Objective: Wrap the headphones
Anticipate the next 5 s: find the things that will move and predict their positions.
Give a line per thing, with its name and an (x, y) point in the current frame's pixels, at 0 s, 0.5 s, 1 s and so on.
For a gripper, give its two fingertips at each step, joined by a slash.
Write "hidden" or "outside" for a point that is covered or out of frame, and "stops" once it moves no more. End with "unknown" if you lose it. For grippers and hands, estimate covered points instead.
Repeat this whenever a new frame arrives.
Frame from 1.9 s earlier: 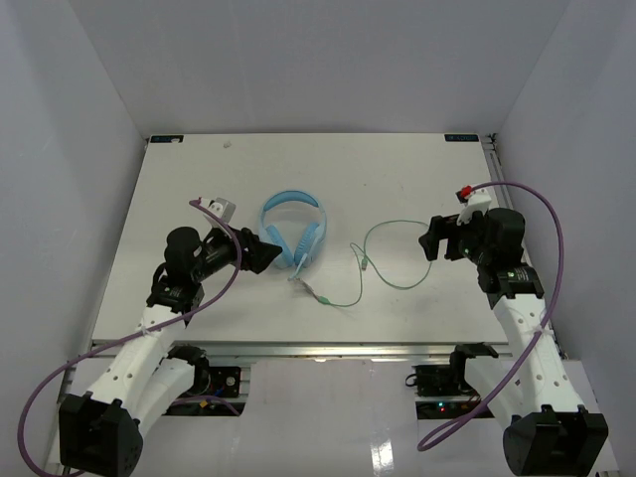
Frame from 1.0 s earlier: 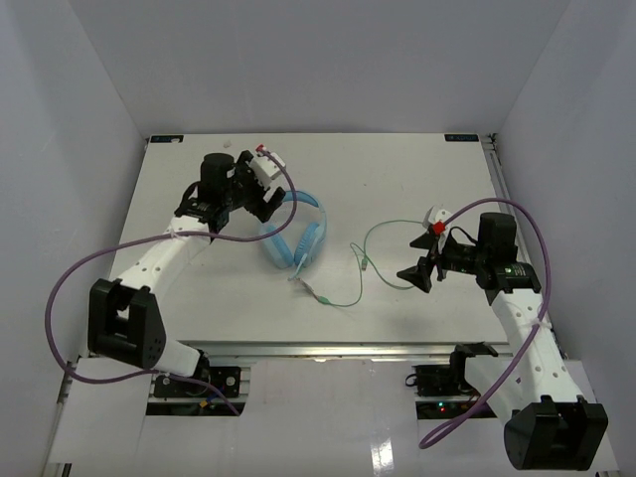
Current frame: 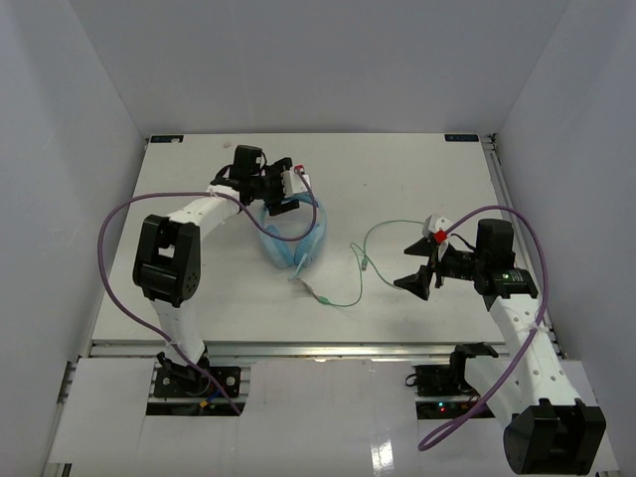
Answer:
light blue headphones: (292, 232) (292, 232) (292, 232) (295, 230) (290, 227) (285, 225) (280, 218) (272, 204) (233, 129) (232, 108) (234, 103)
green headphone cable: (372, 262) (372, 262) (372, 262) (372, 262) (378, 261) (386, 259) (379, 258) (370, 255) (349, 236) stops
robot's left gripper: (291, 179)/(295, 205) (299, 181)/(300, 203) (299, 192)/(299, 199) (301, 190)/(301, 196) (275, 183)/(280, 187) (246, 212)/(252, 213) (237, 202)/(243, 202) (234, 201)/(240, 201) (175, 125)/(184, 123) (173, 96)/(180, 93) (182, 98)/(188, 95)
robot's right gripper: (393, 281)/(403, 252) (393, 281)/(403, 252) (393, 281)/(403, 252) (393, 281)/(403, 252) (393, 271)/(403, 243) (374, 236)/(386, 207) (357, 244)/(360, 210) (347, 236)/(349, 201) (348, 219)/(348, 179) (337, 183)/(345, 152) (345, 230)/(337, 192)

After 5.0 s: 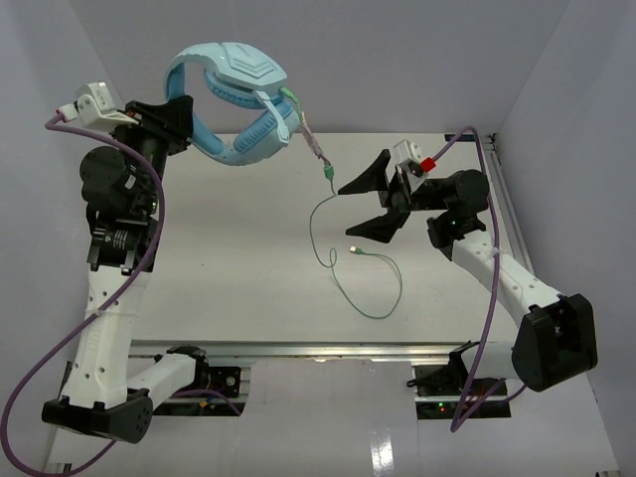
light blue headphones: (234, 103) (242, 117) (244, 119) (244, 118) (244, 119) (244, 119) (244, 118) (244, 113) (241, 122) (245, 136) (311, 176)
green headphone cable: (348, 238) (346, 236) (345, 233) (344, 232) (342, 230) (340, 230) (338, 230) (339, 228) (345, 223) (365, 226) (391, 212)
robot's left gripper: (182, 98)/(188, 95) (205, 127)/(209, 122) (216, 137)/(218, 132) (225, 144)/(227, 138) (228, 148)/(229, 142) (229, 148)/(229, 142) (231, 149)/(232, 143) (228, 147)/(229, 140) (203, 143)/(208, 137) (200, 141)/(208, 139) (263, 157)/(271, 158)
robot's right gripper: (345, 230)/(337, 192) (323, 226)/(317, 189) (309, 227)/(308, 194) (299, 221)/(300, 194) (287, 225)/(287, 224) (290, 239)/(288, 218) (278, 254)/(273, 238) (287, 249)/(287, 249) (321, 214)/(321, 214) (400, 169)/(400, 168) (381, 124)/(382, 124)

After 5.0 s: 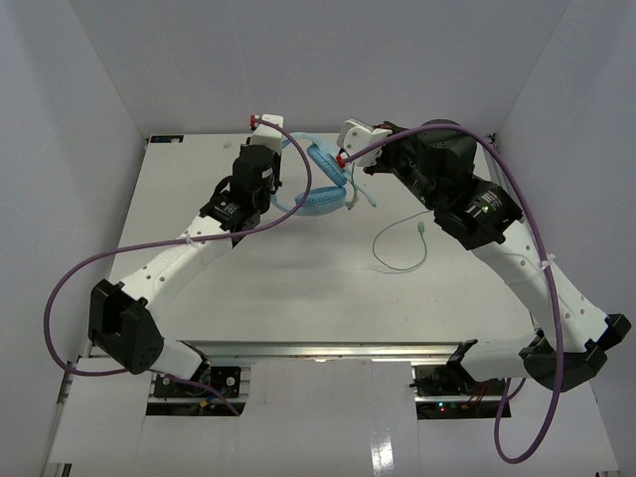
light blue headphones: (311, 176) (327, 209) (338, 221) (343, 219) (332, 211) (326, 178) (328, 153) (327, 146) (325, 141) (314, 122) (304, 112)
green headphone cable: (391, 212) (384, 208) (386, 203) (384, 205) (367, 206) (359, 200) (365, 193) (364, 188) (362, 185) (345, 175) (349, 192)
robot's left gripper: (261, 156)/(269, 157) (286, 176)/(293, 178) (300, 183)/(306, 187) (312, 185)/(316, 189) (316, 177)/(318, 179) (307, 155)/(310, 155) (292, 139)/(297, 137) (289, 136)/(294, 134) (288, 133)/(293, 131) (272, 124)/(277, 121) (260, 124)/(265, 119)
robot's right gripper: (383, 124)/(383, 124) (374, 118)/(374, 118) (390, 111)/(390, 111) (373, 129)/(374, 128) (354, 160)/(357, 154) (350, 167)/(350, 163) (353, 175)/(353, 160) (341, 170)/(348, 140) (327, 201)/(331, 169) (326, 248)/(325, 231) (319, 260)/(318, 253)

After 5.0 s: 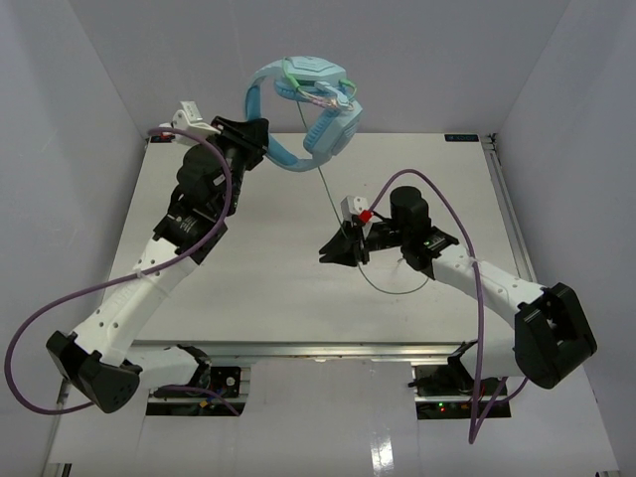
light blue headphones: (304, 112) (309, 118) (314, 145) (316, 163) (318, 168) (318, 172) (317, 182) (315, 194) (319, 204) (327, 216) (337, 214)
green headphone cable: (349, 192) (340, 192) (345, 202) (354, 204) (363, 213) (369, 215) (362, 206) (356, 199) (359, 200) stops
robot's left gripper: (260, 124)/(265, 119) (258, 125)/(265, 121) (256, 138)/(264, 136) (260, 153)/(267, 152) (263, 159)/(270, 159) (266, 164)/(273, 164) (265, 170)/(271, 169) (264, 178)/(271, 179) (272, 185)/(279, 186) (285, 187)/(291, 189) (296, 184)/(302, 186)
robot's right gripper: (319, 260)/(317, 253) (304, 253)/(304, 245) (320, 221)/(321, 213) (342, 188)/(344, 181) (350, 174)/(352, 166) (353, 169)/(356, 158) (354, 162)/(360, 144) (364, 147)/(374, 125) (363, 140)/(374, 117) (369, 141)/(381, 118) (360, 149)/(372, 130)

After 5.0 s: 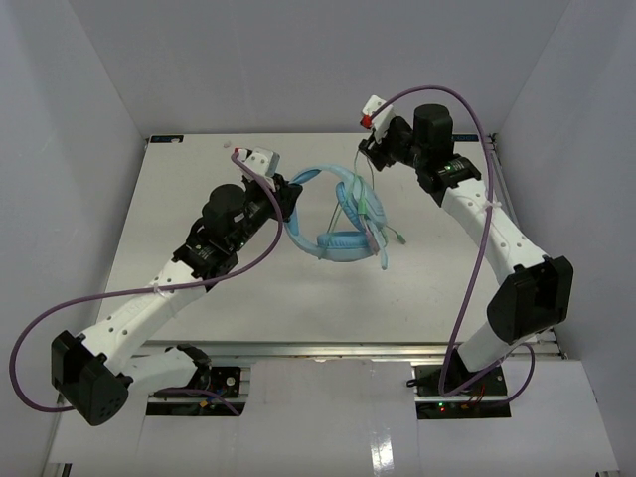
light blue headphones: (337, 214) (348, 178) (353, 160) (347, 128) (335, 108) (331, 104) (328, 109) (325, 148) (324, 189) (325, 195) (329, 189)
green headphone cable: (361, 203) (365, 180) (358, 169) (357, 146) (347, 139) (344, 142) (341, 145) (338, 161) (341, 204) (347, 208) (353, 201)
robot's left gripper: (296, 183)/(302, 186) (304, 152)/(309, 153) (306, 140)/(311, 140) (293, 122)/(299, 121) (277, 105)/(284, 103) (275, 100)/(282, 98) (272, 102)/(278, 100) (273, 139)/(279, 138) (279, 177)/(285, 178) (279, 190)/(285, 191) (283, 182)/(289, 182)
robot's right gripper: (360, 149)/(372, 130) (345, 176)/(351, 162) (328, 207)/(326, 194) (327, 246)/(321, 234) (327, 264)/(320, 248) (331, 277)/(324, 262) (327, 265)/(326, 261) (339, 220)/(339, 217) (355, 204)/(355, 203) (360, 200)/(364, 186) (417, 171)/(437, 147)

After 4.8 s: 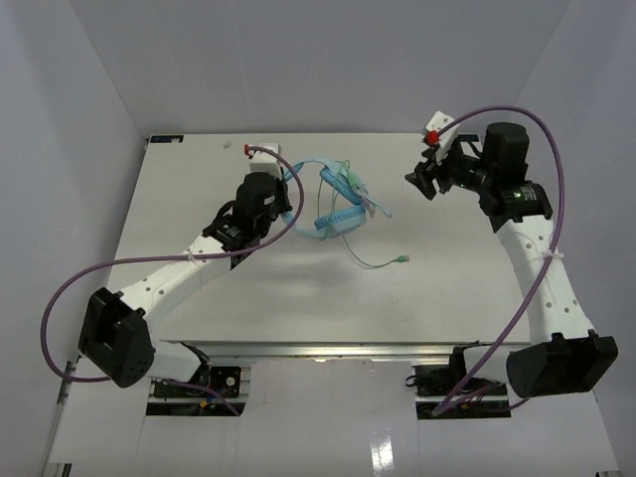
light blue headphones: (326, 199) (336, 171) (338, 162) (338, 160) (338, 157) (337, 146) (333, 134) (320, 128) (310, 127) (317, 129) (324, 138)
green headphone cable: (351, 211) (357, 182) (354, 169) (348, 163) (346, 160) (346, 155) (344, 150) (333, 144) (324, 140) (326, 149) (328, 164)
robot's left gripper: (280, 185)/(286, 185) (289, 168)/(295, 167) (289, 152)/(294, 151) (289, 153)/(295, 151) (288, 153)/(294, 151) (284, 138)/(290, 137) (280, 130)/(286, 128) (269, 128)/(275, 126) (254, 122)/(260, 119) (262, 125)/(268, 123) (269, 132)/(275, 130)
robot's right gripper: (405, 175)/(421, 154) (400, 210)/(412, 184) (352, 210)/(362, 185) (326, 196)/(335, 175) (304, 203)/(309, 185) (299, 244)/(299, 242) (313, 258)/(313, 258) (320, 261)/(320, 260) (322, 249)/(322, 248) (325, 248)/(325, 248) (338, 243)/(338, 242)

